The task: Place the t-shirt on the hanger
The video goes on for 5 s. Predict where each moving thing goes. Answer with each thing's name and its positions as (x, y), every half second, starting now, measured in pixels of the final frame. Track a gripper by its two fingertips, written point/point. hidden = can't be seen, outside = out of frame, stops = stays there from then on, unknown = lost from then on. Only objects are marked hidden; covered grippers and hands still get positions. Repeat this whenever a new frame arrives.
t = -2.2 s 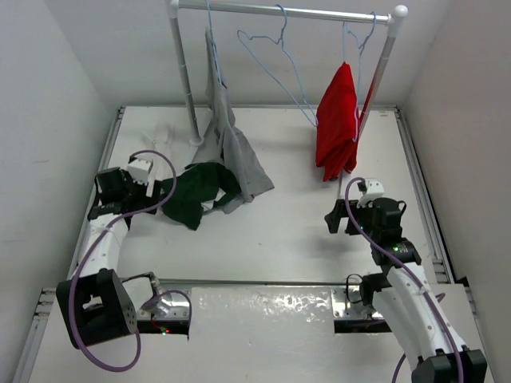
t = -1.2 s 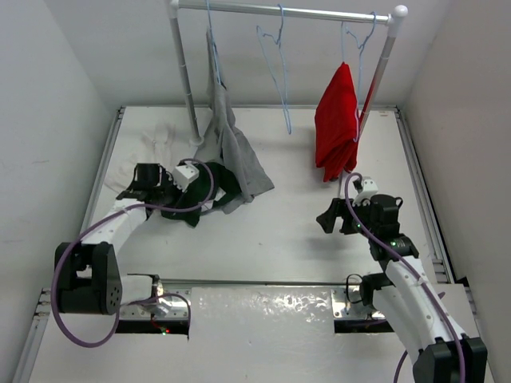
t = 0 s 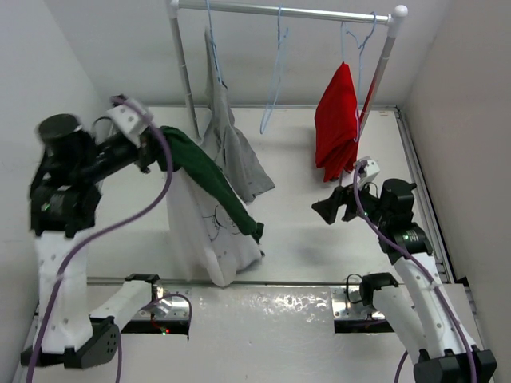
green and white t-shirt: (209, 212) (204, 223) (199, 234) (202, 241) (212, 250) (217, 253) (216, 251) (224, 249) (240, 250) (254, 250) (259, 249)
robot's left gripper: (175, 131)/(177, 133) (176, 173)/(178, 174) (131, 205)/(141, 210) (200, 192)/(211, 210) (224, 201)/(233, 226) (230, 211)/(231, 212) (229, 207)/(230, 209) (232, 183)/(233, 186) (222, 184)/(223, 187) (204, 217)/(207, 228) (212, 202)/(215, 227)
robot's right gripper: (313, 204)/(332, 195) (282, 224)/(297, 211) (253, 247)/(268, 231) (254, 251)/(255, 250) (257, 277)/(257, 275) (265, 255)/(267, 247) (255, 245)/(265, 238) (264, 221)/(265, 221) (299, 198)/(300, 197) (290, 234)/(308, 217) (266, 233)/(279, 216)

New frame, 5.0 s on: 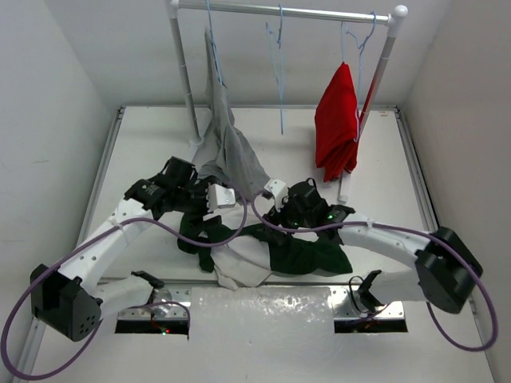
light blue wire hanger: (278, 68) (280, 68) (280, 67) (280, 66) (280, 66) (280, 65) (280, 65) (281, 65) (281, 65) (288, 64) (297, 92)
robot's left gripper: (212, 202)/(215, 227) (224, 204)/(226, 225) (235, 204)/(240, 231) (232, 211)/(240, 235) (234, 221)/(238, 232) (226, 203)/(227, 205) (224, 208)/(225, 210) (222, 208)/(223, 209) stops
robot's right gripper: (266, 233)/(279, 215) (263, 222)/(263, 222) (258, 224)/(258, 224) (257, 224)/(257, 224) (255, 220)/(255, 220) (263, 220)/(266, 217) (286, 195)/(302, 178) (291, 81)/(324, 66) (288, 66)/(302, 59) (295, 65)/(295, 65) (303, 106)/(304, 106)

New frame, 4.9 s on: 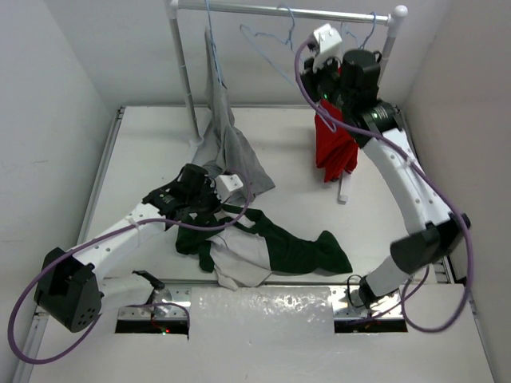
light blue wire hanger: (291, 66) (313, 163) (309, 202) (293, 204) (276, 210) (266, 214) (260, 217) (257, 219) (255, 219) (253, 219) (244, 217)
robot's left gripper: (219, 207)/(220, 209) (220, 198)/(221, 199) (221, 192)/(222, 194) (227, 189)/(228, 191) (233, 199)/(233, 201) (247, 200)/(247, 202) (248, 202)/(249, 207) (223, 182)/(230, 208) (216, 199)/(221, 227) (227, 214)/(227, 218) (230, 215)/(230, 219)
robot's right gripper: (299, 78)/(299, 78) (324, 172)/(324, 172) (319, 213)/(319, 213) (303, 212)/(303, 212) (285, 214)/(285, 214) (275, 214)/(275, 213) (271, 219)/(271, 218) (267, 220)/(267, 219) (267, 220)/(267, 220) (266, 222)/(266, 221) (261, 214)/(262, 214)

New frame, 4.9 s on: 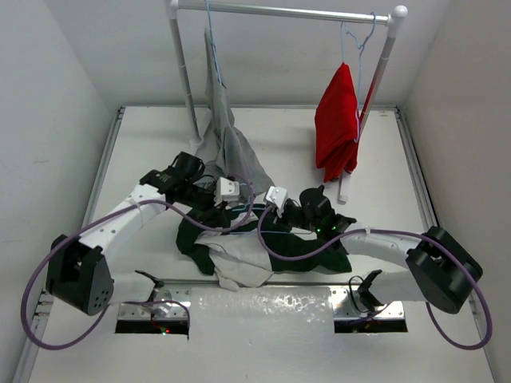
green and white t-shirt: (255, 243) (252, 241) (249, 238) (249, 235) (249, 235) (258, 234) (257, 233) (257, 236) (257, 241) (258, 243) (263, 243)
light blue wire hanger: (245, 218) (239, 211) (238, 197) (242, 190) (243, 190) (249, 196) (243, 192) (241, 198) (245, 209) (247, 213) (258, 209)
robot's left gripper: (229, 218)/(229, 220) (232, 207)/(232, 209) (229, 191)/(231, 193) (230, 186)/(232, 188) (230, 186)/(231, 187) (227, 193)/(228, 195) (217, 187)/(218, 190) (228, 195)/(229, 197) (237, 204)/(237, 206) (242, 211)/(242, 213) (246, 204)/(246, 207)
robot's right gripper: (264, 215)/(264, 215) (257, 213)/(264, 198) (279, 185)/(301, 178) (261, 204)/(272, 202) (263, 210)/(265, 210) (302, 201)/(302, 201) (307, 193)/(307, 193) (304, 191)/(305, 191) (276, 209)/(285, 198) (266, 220)/(276, 195) (268, 211)/(268, 211)

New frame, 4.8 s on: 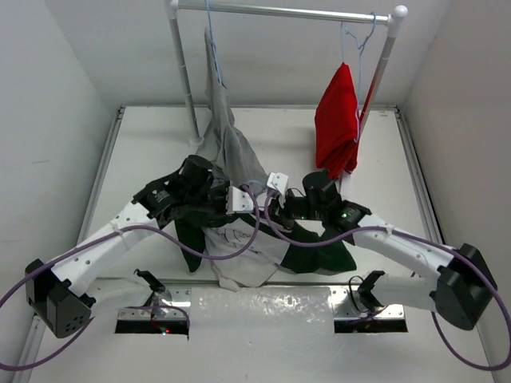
green and white t-shirt: (259, 244) (273, 241) (289, 237) (294, 238) (297, 234) (308, 211) (310, 164) (297, 126) (300, 111) (304, 114) (302, 117)
light blue wire hanger: (248, 210) (277, 208) (303, 206) (304, 207) (309, 200) (317, 155) (319, 89) (314, 51) (317, 43) (319, 52) (317, 56)
robot's left gripper: (242, 209)/(242, 211) (239, 189)/(240, 200) (234, 177)/(237, 207) (232, 185)/(233, 187) (206, 173)/(207, 175) (198, 178)/(205, 188) (191, 176)/(199, 185) (192, 177)/(200, 185) (195, 179)/(203, 187) (199, 188)/(205, 195) (199, 184)/(206, 192)
robot's right gripper: (262, 213)/(262, 212) (295, 210)/(295, 210) (313, 209)/(313, 208) (313, 212)/(313, 212) (329, 214)/(329, 213) (335, 166)/(335, 166) (323, 100)/(323, 100) (322, 56)/(322, 56) (321, 40)/(322, 40) (322, 60)/(322, 60) (298, 82)/(330, 78)

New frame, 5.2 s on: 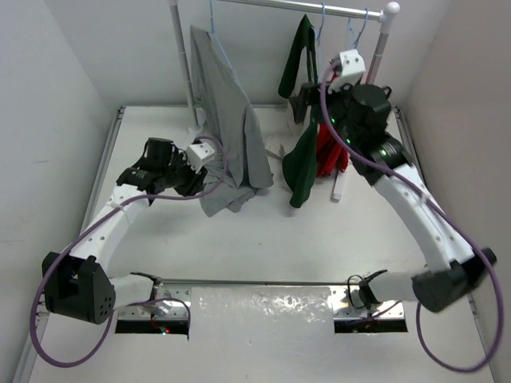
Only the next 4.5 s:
green and white t-shirt: (300, 118) (300, 117) (300, 117) (300, 117) (300, 117) (299, 121) (296, 137) stops
light blue wire hanger: (316, 56) (316, 56) (316, 56) (316, 56) (316, 56) (315, 61) (315, 76) stops
white clothes rack: (278, 73) (278, 73) (278, 73) (278, 73) (278, 73) (275, 79) (274, 94) (274, 98) stops
robot's left gripper: (196, 180)/(203, 187) (163, 167)/(177, 174) (164, 161)/(186, 170) (167, 159)/(186, 167) (176, 161)/(182, 164) (174, 172)/(180, 175) (169, 185)/(176, 188) (152, 183)/(163, 186) (131, 190)/(141, 189) (133, 190)/(144, 190)
robot's right gripper: (294, 96)/(326, 88) (308, 210)/(333, 200) (326, 217)/(354, 216) (328, 208)/(348, 211) (331, 192)/(344, 195) (336, 198)/(341, 199) (334, 214)/(349, 217) (336, 224)/(362, 229) (366, 222)/(393, 235) (370, 223)/(398, 237)

